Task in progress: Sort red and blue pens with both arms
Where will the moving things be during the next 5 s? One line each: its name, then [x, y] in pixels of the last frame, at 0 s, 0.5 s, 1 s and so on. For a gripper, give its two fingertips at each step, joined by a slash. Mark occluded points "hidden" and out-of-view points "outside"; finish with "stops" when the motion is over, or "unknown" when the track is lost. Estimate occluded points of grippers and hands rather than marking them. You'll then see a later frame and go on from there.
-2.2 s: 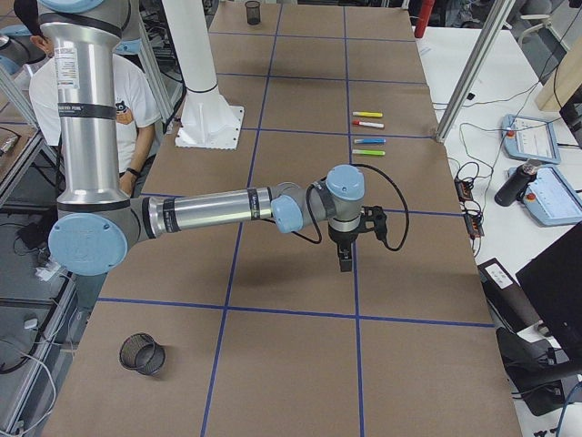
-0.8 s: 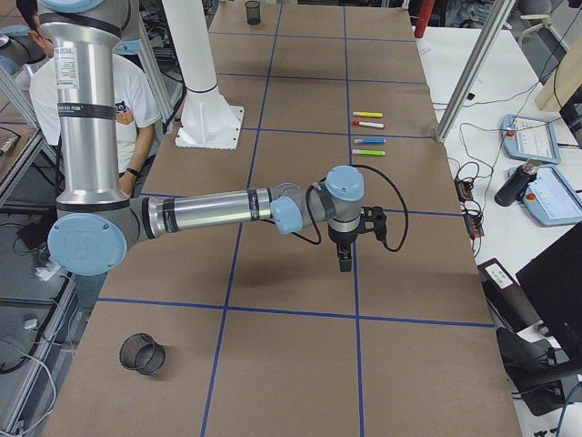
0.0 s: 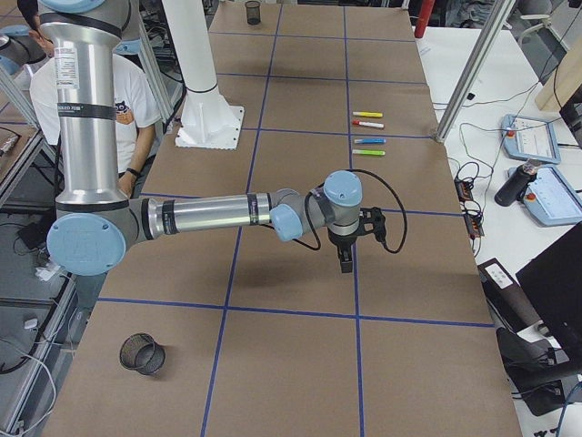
robot's left gripper: outside outside [346, 10]/[342, 16] [360, 38]/[357, 45] [365, 60]/[362, 68] [365, 85]/[363, 95] [366, 101]/[363, 112] [362, 110]/[359, 120] [363, 115]/[360, 124] stops

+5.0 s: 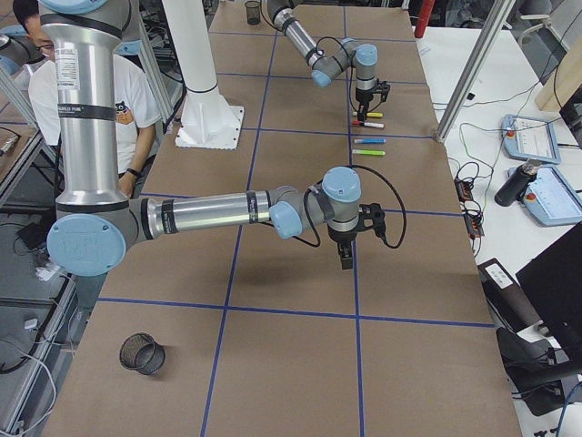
white marker with red cap: [367, 124] [367, 124] [368, 124] [368, 124] [369, 117] [366, 97] [354, 67] [343, 36] [326, 19] hidden hidden
robot's left gripper: [363, 119]/[360, 126] [362, 120]/[360, 126] [361, 121]/[359, 126] [361, 122]/[359, 125] [364, 119]/[363, 121] [357, 100]/[357, 101] [354, 63]/[355, 64] [337, 37]/[338, 37] [321, 19]/[322, 19] [304, 8]/[306, 8] outside
robot's right gripper: [341, 238]/[346, 265] [341, 238]/[346, 265] [341, 238]/[346, 265] [341, 239]/[346, 266] [341, 239]/[346, 267] [344, 237]/[349, 264] [350, 219]/[353, 245] [348, 205]/[350, 230] stops

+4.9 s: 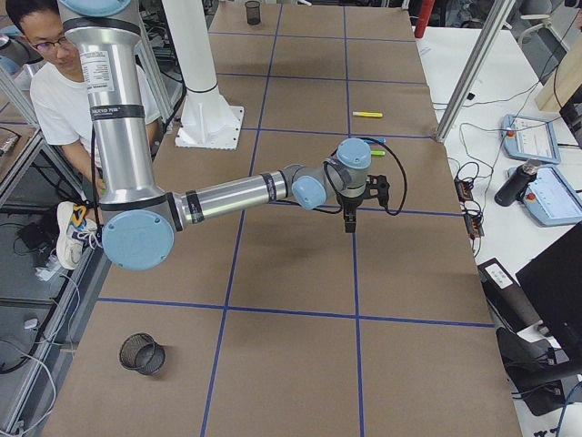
robot's left gripper: [296, 1]/[298, 0] outside outside outside [285, 1]/[287, 1] outside/[281, 0] outside outside outside outside outside
robot's right gripper: [347, 206]/[349, 230] [346, 206]/[347, 230] [345, 206]/[346, 230] [345, 206]/[346, 230] [344, 206]/[345, 230] [344, 205]/[344, 229] [343, 206]/[343, 229] [342, 209]/[341, 233] [341, 213]/[341, 235] stops

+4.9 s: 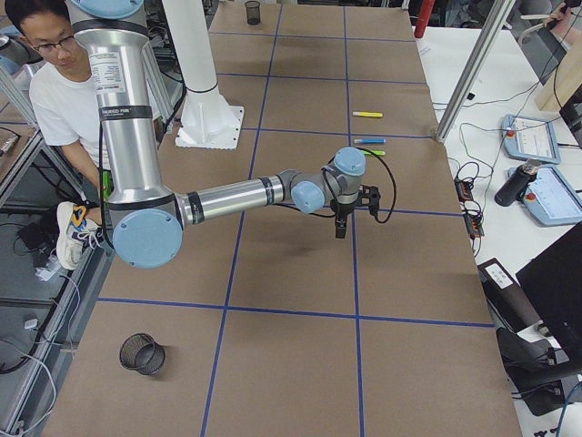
robot's right gripper: [339, 214]/[339, 237] [339, 214]/[339, 237] [338, 214]/[338, 236] [337, 214]/[337, 237] [338, 214]/[338, 236] [338, 214]/[338, 236] [338, 213]/[337, 235] [338, 212]/[338, 234] [337, 208]/[337, 230] [339, 187]/[339, 208] [345, 159]/[344, 178]

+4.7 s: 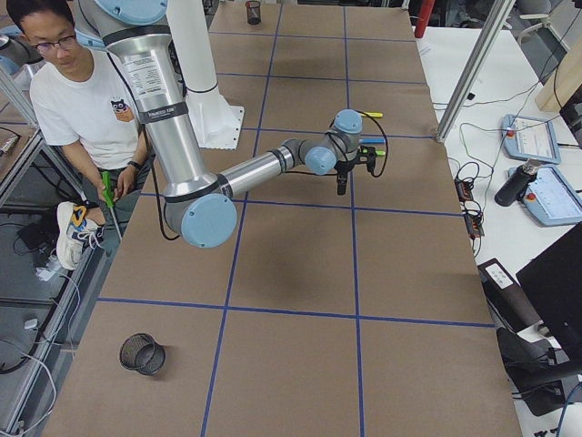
blue pen: [369, 141] [369, 141] [369, 141] [369, 141] [369, 141] [369, 141] [369, 141] [372, 138] [374, 134] [366, 149] [356, 167]
robot's left gripper: outside outside outside stops
robot's right gripper: [341, 174]/[340, 194] [351, 149]/[350, 168] [362, 130]/[362, 146] [361, 128]/[362, 143] [358, 134]/[359, 145] [361, 134]/[362, 145] [360, 136]/[361, 145] [361, 139]/[361, 144] [365, 135]/[365, 138] [361, 138]/[361, 141] [345, 163]/[345, 167]

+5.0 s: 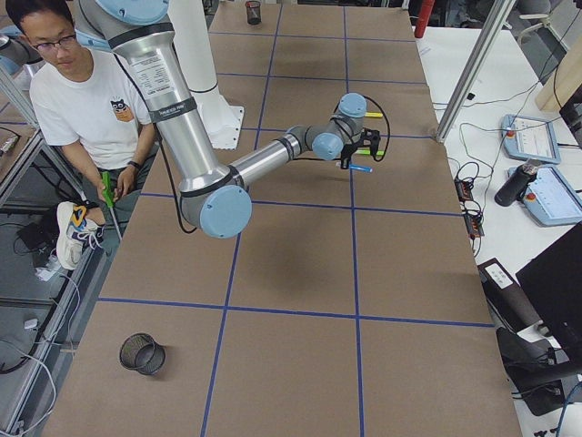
blue pen: [356, 167] [332, 200] [308, 234] [287, 267] [268, 299] [256, 325] [251, 344] [230, 349] [192, 340] [154, 331] [134, 330]
robot's right gripper: [345, 163]/[345, 167] [325, 199]/[324, 203] [303, 234]/[302, 239] [275, 251]/[272, 256] [258, 289]/[255, 295] [249, 321]/[247, 327] [245, 342]/[243, 348] [221, 348]/[219, 354] [182, 335]/[179, 342] [148, 320]/[145, 327] [119, 312]/[115, 319]

